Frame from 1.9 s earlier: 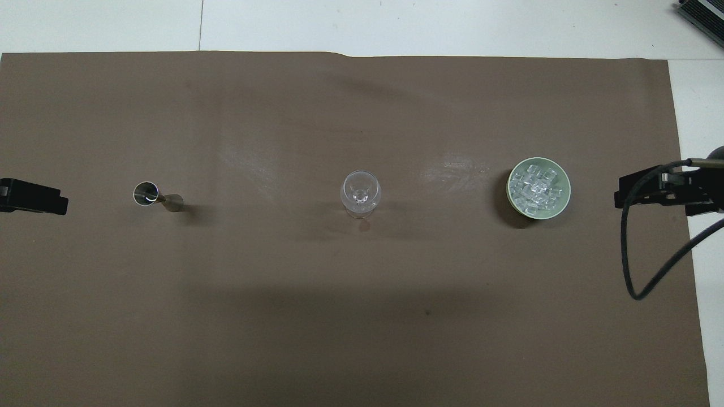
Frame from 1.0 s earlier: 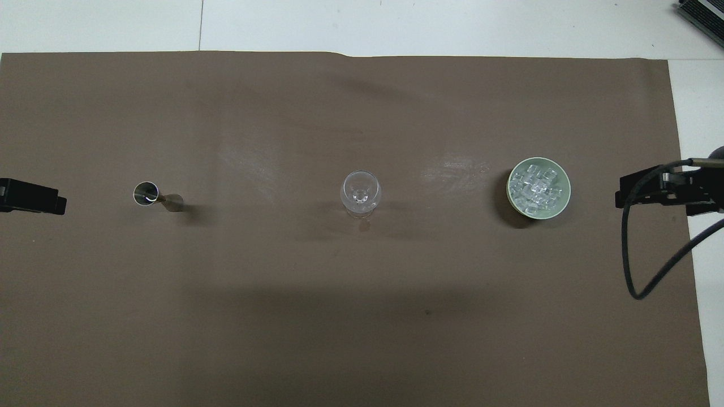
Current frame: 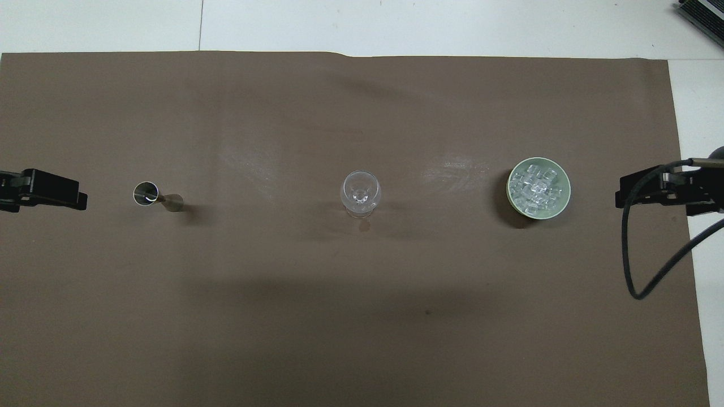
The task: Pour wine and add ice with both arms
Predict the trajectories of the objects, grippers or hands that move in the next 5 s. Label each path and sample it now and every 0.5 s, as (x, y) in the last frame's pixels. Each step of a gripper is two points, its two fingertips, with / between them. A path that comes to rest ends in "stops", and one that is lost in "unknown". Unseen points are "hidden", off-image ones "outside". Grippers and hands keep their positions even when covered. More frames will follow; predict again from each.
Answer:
robot's left gripper: (80, 202)/(20, 204) (104, 198)/(51, 209) (104, 179)/(68, 216) (109, 172)/(87, 221) (104, 172)/(90, 220) (99, 173)/(88, 220) (102, 173)/(94, 219) (96, 172)/(92, 218) (92, 173)/(90, 218) (103, 173)/(106, 215) (101, 169)/(106, 212)

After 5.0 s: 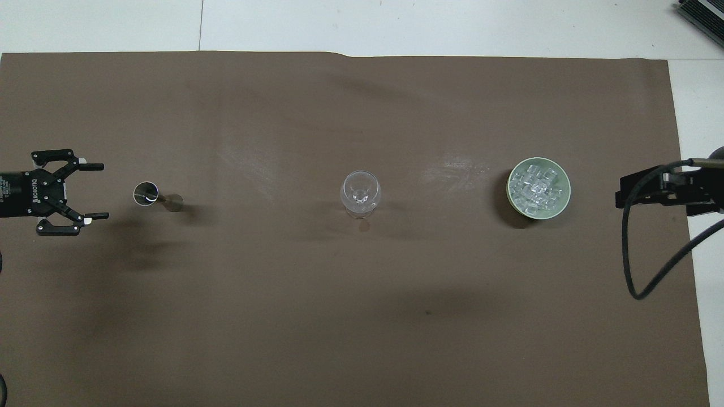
robot's left gripper: (101, 169)/(105, 212) (108, 176)/(112, 217) (127, 182)/(130, 222) (139, 182)/(142, 222) (146, 182)/(150, 221) (153, 178)/(157, 217) (156, 178)/(160, 217) (163, 185)/(165, 209) (162, 186)/(165, 208) (163, 189)/(165, 205) (163, 192)/(164, 202)

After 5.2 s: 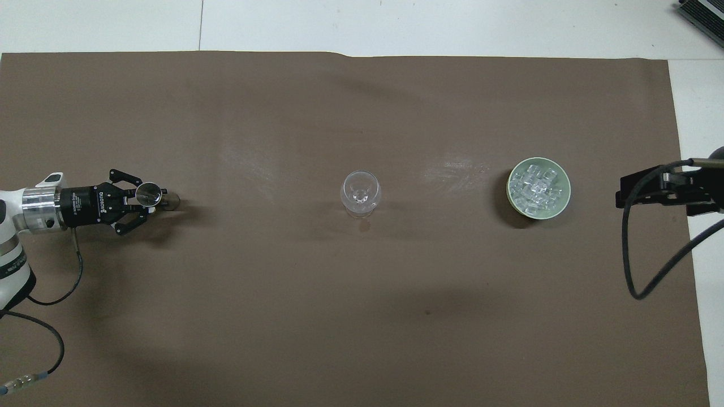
metal jigger: (157, 198) (158, 198) (155, 193) (156, 179) (176, 166) (206, 161) (246, 160) (289, 165) (311, 167) (320, 168) (321, 170)
robot's left gripper: (163, 192)/(164, 202) (163, 193)/(165, 202) (163, 191)/(165, 201) (161, 175)/(162, 185) (178, 166)/(179, 177) (213, 159)/(214, 171) (248, 159)/(249, 171) (287, 163)/(289, 174) (306, 167)/(309, 178) (311, 167)/(315, 178) (309, 175)/(311, 186)

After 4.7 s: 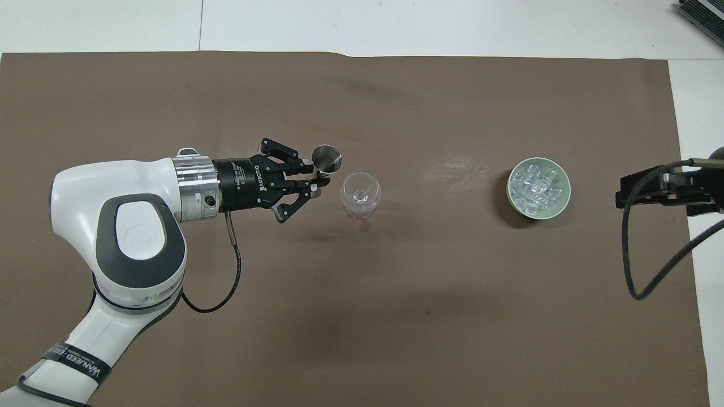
metal jigger: (322, 168) (320, 171) (329, 175) (338, 177) (343, 179) (347, 182) (347, 187) (348, 191) stops
robot's left gripper: (313, 168)/(316, 179) (306, 176)/(309, 187) (312, 178)/(315, 189) (318, 178)/(322, 189) (321, 179)/(324, 190) (325, 182)/(328, 193) (324, 186)/(326, 197) (323, 188)/(325, 199) (320, 184)/(321, 195) (319, 187)/(320, 199) (315, 190)/(316, 201)

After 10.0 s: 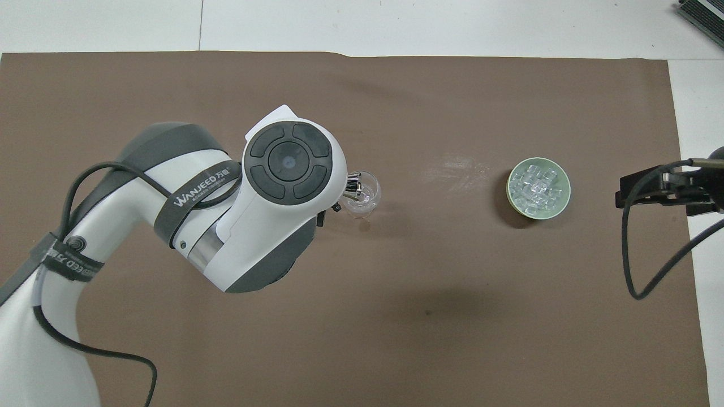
metal jigger: (343, 185) (343, 180) (343, 175) (330, 163) (286, 145) (225, 147) (182, 169) (165, 185) (157, 192) (165, 194) (162, 196)
robot's left gripper: (314, 178)/(312, 190) (313, 177)/(312, 189) (316, 170)/(315, 181) (306, 160)/(304, 172) (264, 141)/(262, 154) (220, 148)/(219, 160) (181, 169)/(179, 181) (169, 185)/(168, 196) (167, 190)/(167, 201) stops
robot's right gripper: (687, 207)/(620, 200) (687, 207)/(620, 200) (687, 207)/(620, 200) (687, 207)/(620, 200) (688, 201)/(621, 194) (687, 190)/(622, 182) (662, 184)/(603, 179) (617, 183)/(566, 179) (589, 182)/(542, 179) (577, 184)/(534, 183) (567, 184)/(529, 184)

